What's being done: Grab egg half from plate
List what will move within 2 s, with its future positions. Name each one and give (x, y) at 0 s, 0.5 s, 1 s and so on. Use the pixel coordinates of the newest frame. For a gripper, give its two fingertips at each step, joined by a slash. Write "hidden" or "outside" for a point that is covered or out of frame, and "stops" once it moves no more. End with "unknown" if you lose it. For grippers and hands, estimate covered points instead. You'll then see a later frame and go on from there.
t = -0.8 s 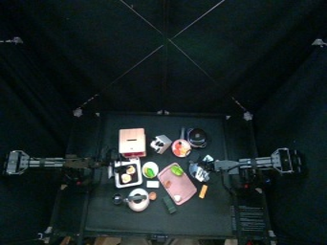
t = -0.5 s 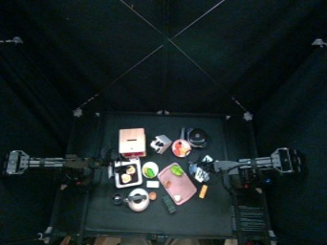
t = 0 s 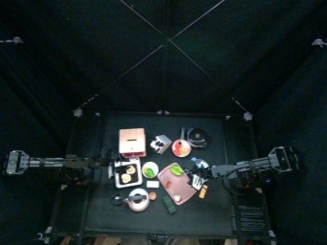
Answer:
robot's right gripper: (188, 183)/(192, 173) (185, 196)/(187, 186) (178, 204)/(180, 192) stops

